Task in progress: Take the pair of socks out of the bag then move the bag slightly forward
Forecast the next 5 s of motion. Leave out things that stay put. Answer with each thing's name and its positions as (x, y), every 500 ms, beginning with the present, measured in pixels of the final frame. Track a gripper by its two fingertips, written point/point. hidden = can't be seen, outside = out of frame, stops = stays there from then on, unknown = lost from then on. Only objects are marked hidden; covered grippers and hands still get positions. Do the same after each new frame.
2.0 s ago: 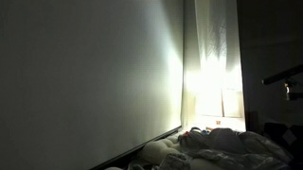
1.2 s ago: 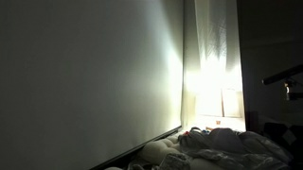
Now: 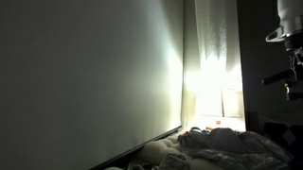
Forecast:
gripper: (300, 80)/outside (292, 91)/(301, 93) (290, 93)/(299, 95) (278, 106)/(285, 111) (272, 123)/(280, 130) (267, 132)/(274, 141) (263, 134)/(265, 144) (261, 135)/(262, 146) (261, 146)/(261, 155) (253, 143)/(253, 146) (244, 133)/(244, 133)

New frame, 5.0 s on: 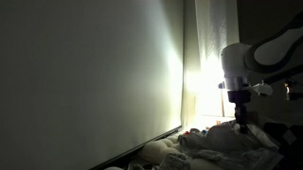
white plastic bag: (231, 145) (225, 138) (219, 134) (214, 131) (218, 142) (219, 143) stops
gripper: (244, 133)/(244, 133) (232, 112)/(232, 112) (218, 96)/(218, 96) (211, 92)/(211, 93) (216, 111)/(215, 112) (225, 116)/(227, 121) (237, 118)/(239, 123) (246, 134)/(247, 134) (244, 131)/(248, 136) (242, 127)/(248, 136) (234, 129)/(237, 137)

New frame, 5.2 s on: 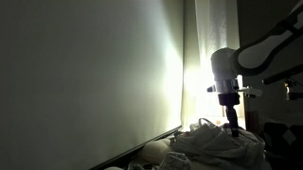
white plastic bag: (220, 144) (220, 144) (221, 145) (224, 147) (230, 149) (232, 150) stops
gripper: (233, 130)/(236, 136) (230, 130)/(231, 132) (231, 124)/(231, 125) (258, 135)/(259, 135) (286, 144)/(287, 144) (280, 142)/(299, 148) (265, 122)/(293, 131) (253, 121)/(274, 128) (236, 127)/(248, 136) (243, 135)/(255, 144) (251, 141)/(254, 147)

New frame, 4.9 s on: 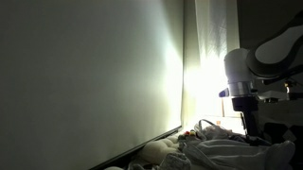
white plastic bag: (234, 150) (234, 150) (234, 150) (234, 150) (234, 150) (234, 151) (234, 151) (233, 149) (234, 147) (235, 145) (240, 146)
pair of dark socks: (246, 140) (246, 140) (246, 140) (246, 141) (247, 141) (248, 143) (249, 143) (239, 131) (260, 127) (281, 124) (283, 125)
gripper: (250, 141)/(254, 148) (253, 141)/(250, 146) (254, 139)/(244, 143) (251, 141)/(239, 144) (247, 140)/(235, 143) (245, 145)/(235, 148) (240, 147)/(237, 148) (231, 128)/(230, 128) (239, 110)/(239, 109) (281, 116)/(282, 115) (294, 114)/(297, 113)

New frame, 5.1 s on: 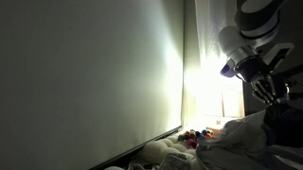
white plastic bag: (241, 146) (232, 148) (228, 146) (227, 144) (231, 147) (234, 147) (237, 147) (240, 147) (242, 148) stops
pair of dark socks: (284, 125) (255, 121) (241, 115) (236, 112) (250, 119) (260, 120) (269, 118) (277, 122) (283, 126) (276, 120) (263, 105)
gripper: (286, 114)/(288, 113) (246, 112)/(247, 112) (230, 109)/(230, 109) (231, 105)/(230, 105) (242, 113)/(241, 113) (250, 116)/(250, 116) (265, 108)/(266, 107) (278, 105)/(280, 105) (284, 109)/(286, 109) (279, 108)/(282, 108) (267, 94)/(270, 93)

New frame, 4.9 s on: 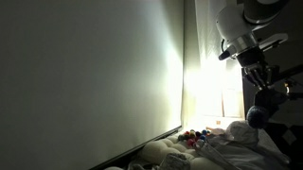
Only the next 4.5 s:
pair of dark socks: (265, 108) (252, 87) (242, 67) (245, 56) (240, 40) (231, 102) (238, 168) (241, 167) stops
gripper: (269, 96)/(272, 96) (255, 75)/(258, 75) (250, 55)/(253, 54) (253, 45)/(257, 44) (250, 29)/(254, 27) (226, 25)/(231, 23) (217, 29)/(239, 24) (233, 50)/(258, 48) (256, 77)/(279, 78) (254, 94)/(268, 100)

